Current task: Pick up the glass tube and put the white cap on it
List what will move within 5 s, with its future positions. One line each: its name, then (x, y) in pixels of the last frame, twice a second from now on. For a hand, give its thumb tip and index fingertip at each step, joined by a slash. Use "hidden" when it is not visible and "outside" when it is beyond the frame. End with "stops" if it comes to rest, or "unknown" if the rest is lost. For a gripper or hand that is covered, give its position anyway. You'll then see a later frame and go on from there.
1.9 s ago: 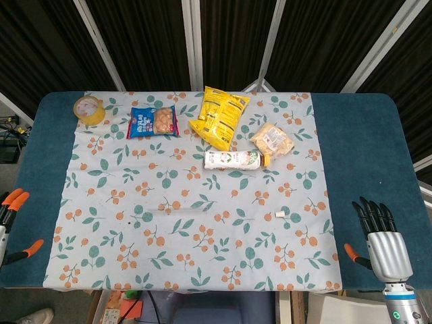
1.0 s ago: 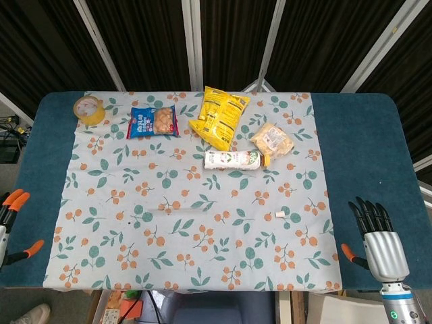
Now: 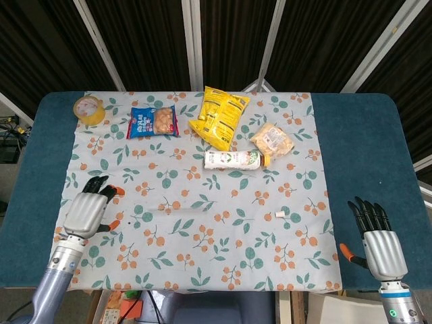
clear glass tube: (178, 211) (178, 211) (178, 211) (178, 211) (178, 212) (180, 212) (176, 204) (172, 193) (158, 177) (154, 165) (152, 162)
left robot hand: (119, 221)/(124, 193) (155, 221)/(157, 201) (167, 218)/(169, 204) (175, 218)/(176, 207) (176, 217)/(177, 209) (177, 216)/(177, 209) (173, 208)/(173, 201) (168, 198)/(168, 190) (154, 183)/(153, 174) (149, 171)/(148, 162) (147, 169)/(146, 159)
right robot hand: (340, 244)/(348, 202) (342, 243)/(351, 200) (343, 243)/(353, 200) (342, 243)/(352, 200) (342, 242)/(352, 200) (341, 243)/(352, 200) (341, 243)/(351, 200) (340, 242)/(349, 200) (323, 235)/(326, 193) (296, 228)/(293, 192) (280, 224)/(276, 204)

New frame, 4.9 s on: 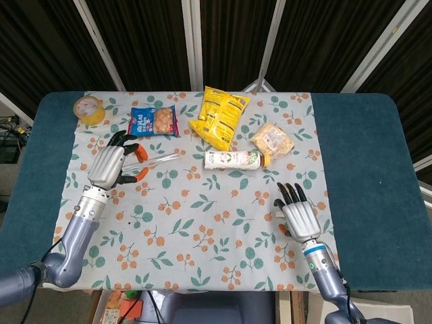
clear glass tube: (152, 162) (152, 163) (152, 163) (153, 162) (154, 162) (165, 162) (179, 160) (191, 159) (197, 157) stops
small white cap: (280, 214) (280, 214) (280, 214) (280, 214) (280, 212) (281, 195) (279, 169) (274, 151) (265, 145) (255, 148) (246, 152)
left robot hand: (147, 169)/(146, 159) (147, 169)/(146, 159) (148, 169)/(147, 160) (148, 169)/(147, 159) (150, 169)/(149, 160) (159, 168)/(159, 160) (174, 166)/(174, 157) (188, 164)/(188, 156) (195, 163)/(194, 154) stops
right robot hand: (279, 225)/(275, 204) (285, 221)/(280, 204) (283, 219)/(281, 206) (282, 218)/(281, 208) (281, 216)/(281, 207) (281, 199)/(282, 191) (281, 173)/(282, 165) (276, 155)/(276, 146) (268, 148)/(266, 139) (258, 151)/(255, 141) (250, 155)/(246, 145)

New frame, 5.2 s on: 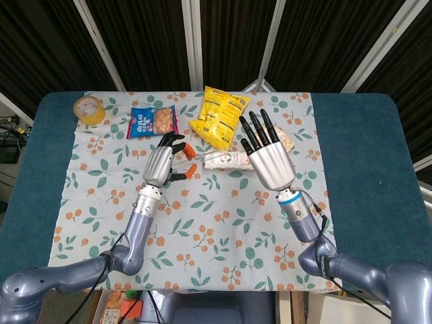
small white cap: (244, 153) (240, 154) (238, 153) (237, 153) (235, 153) stops
left robot hand: (196, 165)/(195, 156) (196, 165)/(196, 157) (198, 166)/(197, 157) (199, 167)/(199, 158) (200, 167)/(199, 158) (201, 167)/(200, 158) (202, 167)/(200, 159) (203, 167)/(201, 159) stops
right robot hand: (247, 156)/(244, 145) (243, 157)/(239, 146) (241, 156)/(237, 145) (240, 156)/(236, 145) (239, 157)/(235, 145) (238, 158)/(234, 146) (237, 159)/(233, 148) (237, 159)/(233, 148) (236, 159)/(232, 149) (236, 159)/(231, 149) (239, 162)/(224, 135)

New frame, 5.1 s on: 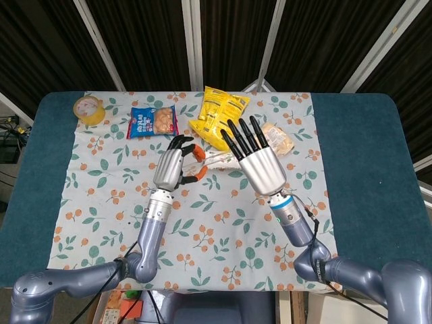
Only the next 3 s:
clear glass tube: (207, 162) (201, 161) (180, 169) (186, 191) (191, 204) (185, 203) (185, 203)
small white cap: (233, 154) (230, 152) (209, 159) (214, 184) (219, 201) (215, 202) (215, 202)
left robot hand: (206, 166)/(205, 159) (199, 166)/(198, 157) (176, 176)/(175, 167) (183, 195)/(183, 187) (189, 208)/(190, 200) (179, 208)/(180, 192) (169, 202)/(170, 179)
right robot hand: (240, 163)/(222, 130) (252, 161)/(235, 126) (269, 155)/(255, 119) (269, 153)/(257, 118) (271, 153)/(261, 119) (273, 158)/(263, 123) (277, 166)/(268, 130)

